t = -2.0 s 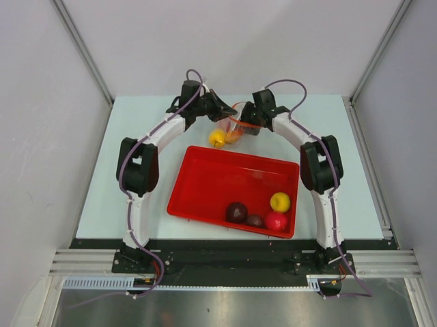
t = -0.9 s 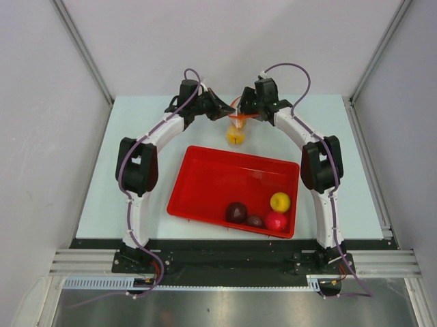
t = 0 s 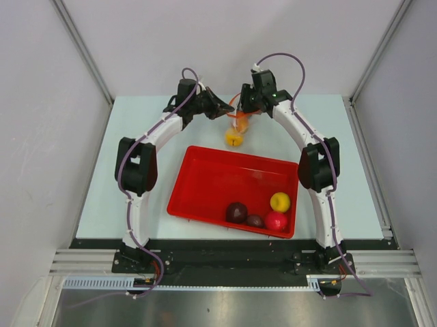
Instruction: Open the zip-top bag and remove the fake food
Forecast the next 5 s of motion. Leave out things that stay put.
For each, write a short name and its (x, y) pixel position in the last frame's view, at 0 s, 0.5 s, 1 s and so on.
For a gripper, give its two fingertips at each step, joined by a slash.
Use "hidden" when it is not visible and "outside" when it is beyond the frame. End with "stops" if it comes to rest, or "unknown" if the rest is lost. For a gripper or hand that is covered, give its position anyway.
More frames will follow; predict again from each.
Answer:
orange-red fake mango: (242, 123) (241, 124) (243, 124) (245, 112) (241, 70) (254, 116) (260, 184) (260, 199) stops
robot's left gripper: (233, 109)/(233, 109) (233, 109)/(233, 109) (231, 107)/(231, 107) (228, 106)/(228, 106) (227, 110)/(227, 110) (228, 107)/(228, 107) (228, 107)/(228, 107) (227, 109)/(227, 109) (232, 109)/(232, 109) (246, 111)/(246, 111) (244, 107)/(244, 107)
robot's right gripper: (238, 110)/(246, 111) (232, 118)/(245, 119) (233, 119)/(244, 119) (237, 103)/(249, 101) (234, 61)/(247, 61) (244, 100)/(257, 102) (251, 182)/(264, 183) (249, 194)/(263, 194) (246, 169)/(264, 171) (247, 98)/(254, 101) (247, 110)/(250, 111)

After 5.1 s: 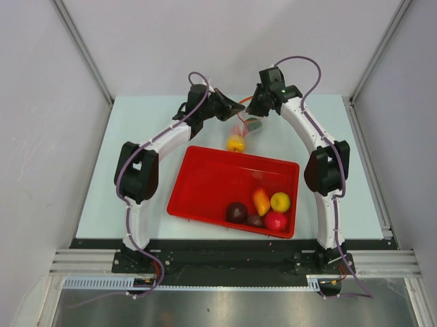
pink fake peach: (239, 131) (238, 131) (236, 131) (233, 129) (233, 128) (238, 127) (248, 122) (251, 114) (254, 108) (267, 135) (269, 175)
yellow fake apple: (236, 144) (235, 144) (234, 143) (234, 142) (236, 141) (239, 142) (244, 142) stops
robot's left gripper: (243, 107)/(243, 107) (241, 102)/(241, 102) (243, 104)/(243, 104) (247, 108)/(247, 108) (248, 112)/(248, 112) (243, 109)/(243, 109) (242, 102)/(242, 102) (242, 102)/(242, 102) (243, 105)/(243, 105) (235, 101)/(235, 101) (234, 106)/(234, 106)
robot's right gripper: (247, 112)/(249, 113) (244, 130)/(248, 131) (235, 132)/(247, 138) (232, 124)/(246, 134) (234, 124)/(243, 132) (239, 124)/(251, 131) (244, 125)/(257, 131) (243, 105)/(258, 110) (246, 99)/(260, 106) (262, 132)/(278, 137) (262, 172)/(278, 175)

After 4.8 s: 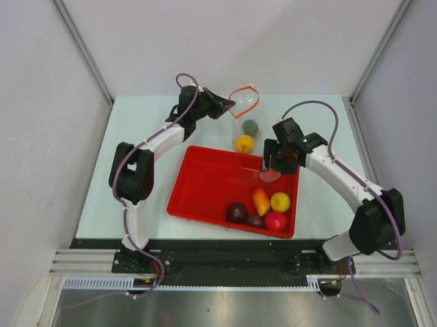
clear zip-top bag with orange zipper: (248, 120) (248, 120) (248, 120) (251, 123) (253, 124) (253, 124) (254, 125) (253, 127) (251, 128) (250, 131) (249, 132)
pink fake peach: (270, 172) (268, 178) (270, 178) (268, 180) stops
robot's left gripper: (234, 103)/(234, 103) (234, 107)/(234, 107) (235, 107)/(235, 107) (245, 109)/(245, 109) (248, 110)/(248, 110) (247, 109)/(247, 109) (251, 110)/(251, 110) (253, 114)/(253, 114) (249, 112)/(249, 112) stops
robot's right gripper: (264, 170)/(280, 172) (262, 176)/(278, 178) (260, 173)/(283, 176) (252, 102)/(267, 105) (249, 107)/(249, 107) (252, 122)/(252, 122) (255, 115)/(255, 115) (248, 120)/(248, 120) (244, 129)/(249, 133) (239, 139)/(252, 144) (234, 142)/(248, 148)

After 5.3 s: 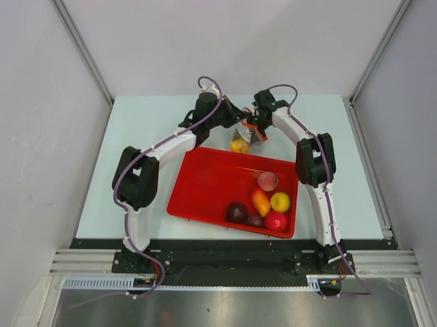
clear zip-top bag with orange zipper: (249, 132) (251, 121) (253, 114) (253, 112) (254, 118) (255, 123) (252, 126) stops
yellow fake apple: (239, 146) (244, 132) (248, 121) (249, 117) (250, 127) (250, 133) (247, 140) stops
dark green fake lime: (249, 133) (254, 127) hidden hidden hidden hidden (250, 123) hidden hidden hidden hidden
robot's left gripper: (246, 115)/(246, 115) (240, 119)/(240, 119) (243, 111)/(243, 111) (248, 124)/(248, 124) (242, 126)/(242, 126) (239, 122)/(239, 122) stops
robot's right gripper: (236, 141)/(247, 146) (241, 126)/(253, 130) (241, 109)/(254, 115) (239, 115)/(252, 121) (243, 120)/(257, 123) (240, 126)/(258, 133) (240, 131)/(256, 135) (238, 138)/(254, 140) (238, 137)/(251, 139) (239, 131)/(253, 132) (237, 133)/(254, 135)

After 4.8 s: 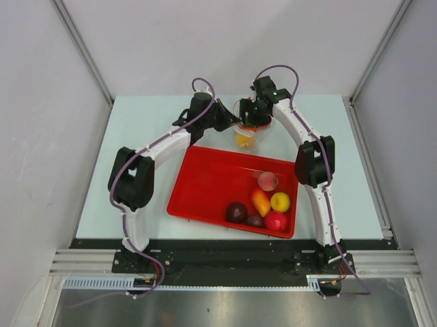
yellow fake apple: (245, 139) (244, 137) (245, 130) (253, 124) (254, 115) (246, 165) (237, 184) (232, 186) (230, 186) (234, 187) (234, 189)
robot's left gripper: (240, 121)/(240, 121) (237, 126)/(237, 126) (239, 121)/(239, 121) (241, 117)/(241, 117) (231, 122)/(231, 122) (231, 120)/(231, 120) (231, 120)/(231, 120) (231, 120)/(231, 120) (234, 122)/(234, 122) (235, 122)/(235, 122) (237, 118)/(237, 118)
robot's right gripper: (238, 129)/(254, 131) (235, 137)/(249, 139) (239, 129)/(252, 131) (248, 122)/(262, 124) (250, 108)/(264, 111) (246, 163)/(261, 164) (236, 186)/(250, 185) (235, 176)/(257, 174) (241, 96)/(248, 97) (242, 115)/(243, 116) (245, 124)/(249, 124)

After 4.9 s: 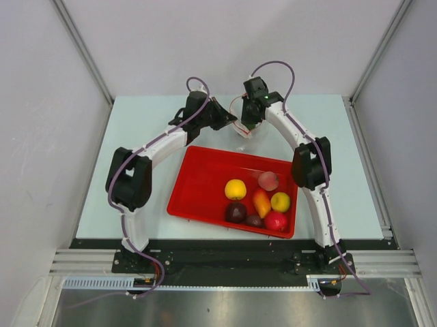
clear zip-top bag with orange zipper: (247, 123) (248, 125) (247, 126) (249, 124) (254, 118) (254, 123) (253, 127) (254, 130) (236, 118) (219, 98) (223, 98)
dark green fake lime: (249, 125) (247, 126) (246, 125) (247, 122) (250, 117) (250, 123) (248, 114) (245, 103) (255, 142) (253, 171) (253, 177)
robot's left gripper: (236, 118)/(236, 118) (237, 118)/(237, 118) (237, 121)/(237, 121) (237, 122)/(237, 122) (238, 121)/(238, 121) (237, 123)/(237, 123) (237, 120)/(237, 120) (241, 128)/(241, 128) (228, 112)/(228, 112) (214, 90)/(214, 90) (209, 106)/(226, 98)
robot's right gripper: (244, 122)/(246, 123) (243, 124)/(255, 126) (238, 130)/(252, 131) (241, 128)/(253, 129) (242, 120)/(254, 123) (241, 137)/(253, 140) (241, 123)/(254, 126) (237, 101)/(248, 108) (253, 140)/(266, 143) (244, 178)/(258, 178) (242, 182)/(264, 181)

